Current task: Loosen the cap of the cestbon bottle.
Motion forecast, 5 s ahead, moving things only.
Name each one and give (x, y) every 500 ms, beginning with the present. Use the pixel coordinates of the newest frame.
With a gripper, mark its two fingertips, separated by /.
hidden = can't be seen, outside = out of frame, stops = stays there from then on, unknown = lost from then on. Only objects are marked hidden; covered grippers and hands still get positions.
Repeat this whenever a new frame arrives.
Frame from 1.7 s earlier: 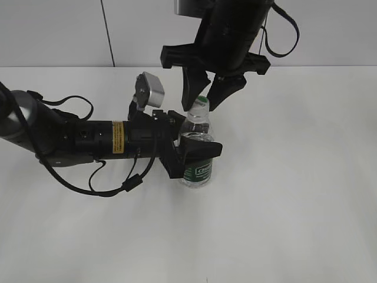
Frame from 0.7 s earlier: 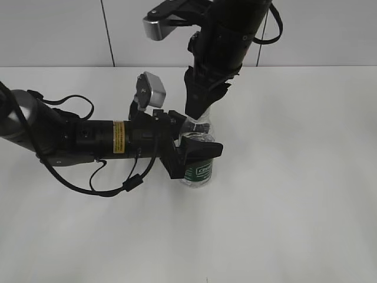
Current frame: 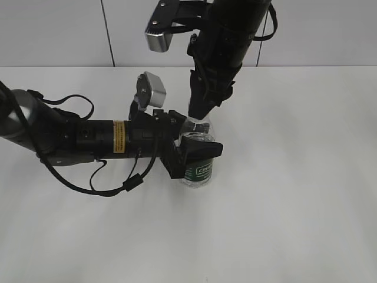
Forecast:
robot's right gripper: (200, 115)/(200, 101) (200, 115)/(200, 101) (205, 118)/(205, 98) (205, 111)/(206, 90) (212, 98)/(217, 78) (205, 75)/(226, 63) (198, 67)/(229, 70) (184, 85)/(214, 91) (183, 93)/(212, 98) (183, 99)/(211, 104) (183, 104)/(210, 109)

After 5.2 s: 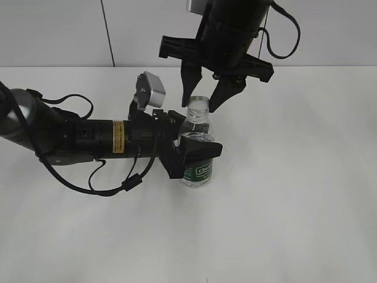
white and green bottle cap: (199, 103) (199, 103) (199, 103) (198, 103) (197, 103) (197, 103) (198, 98) (201, 83) (237, 57) (288, 55) (303, 112)
robot's right gripper: (185, 105)/(207, 109) (186, 107)/(205, 107) (188, 110)/(203, 104) (192, 113)/(200, 102) (195, 114)/(196, 101) (196, 115)/(195, 101) (197, 113)/(196, 99) (200, 104)/(199, 90) (221, 62)/(228, 50) (279, 57)/(293, 54) (295, 120)/(309, 118)

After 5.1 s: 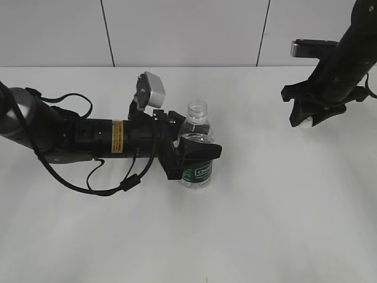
clear water bottle with green label: (197, 146) (197, 146) (197, 146) (197, 146) (197, 146) (197, 146) (197, 144) (197, 142) (197, 140) stops
white and green bottle cap: (305, 123) (296, 131) (296, 137) (295, 140) stops
robot's left gripper: (213, 137)/(220, 152) (213, 137)/(220, 152) (213, 137)/(220, 152) (213, 137)/(220, 152) (213, 137)/(220, 152) (212, 138)/(220, 153) (212, 136)/(220, 151) (211, 128)/(220, 141) stops
robot's right gripper: (294, 125)/(308, 123) (287, 133)/(300, 132) (287, 139)/(300, 138) (287, 145)/(300, 144) (281, 144)/(306, 142) (292, 98)/(319, 96) (300, 78)/(328, 76) stops

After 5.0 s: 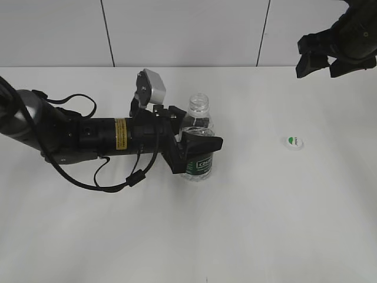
robot's left gripper: (213, 128)/(222, 142) (213, 126)/(223, 144) (216, 117)/(226, 136) (218, 100)/(229, 118) (209, 80)/(223, 94) (160, 68)/(178, 78) (111, 74)/(126, 87) (89, 60)/(107, 66) (31, 51)/(55, 48) (39, 56)/(62, 52) (37, 48)/(60, 44)
robot's right gripper: (299, 76)/(328, 74) (299, 76)/(328, 74) (300, 76)/(328, 74) (300, 76)/(328, 74) (300, 76)/(328, 74) (300, 77)/(328, 74) (300, 77)/(328, 74) (307, 96)/(336, 92) (339, 75)/(372, 71) outside outside

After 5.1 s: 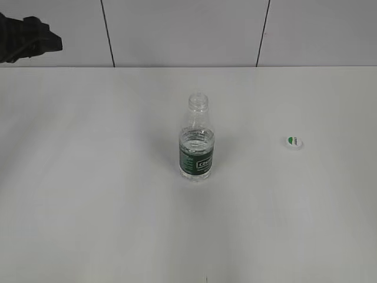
robot's left gripper: (37, 48)/(60, 44) (37, 47)/(60, 43) (40, 48)/(62, 44) (32, 46)/(56, 42) (19, 42)/(44, 39) (17, 41)/(43, 38) (11, 56)/(38, 55) outside outside outside outside

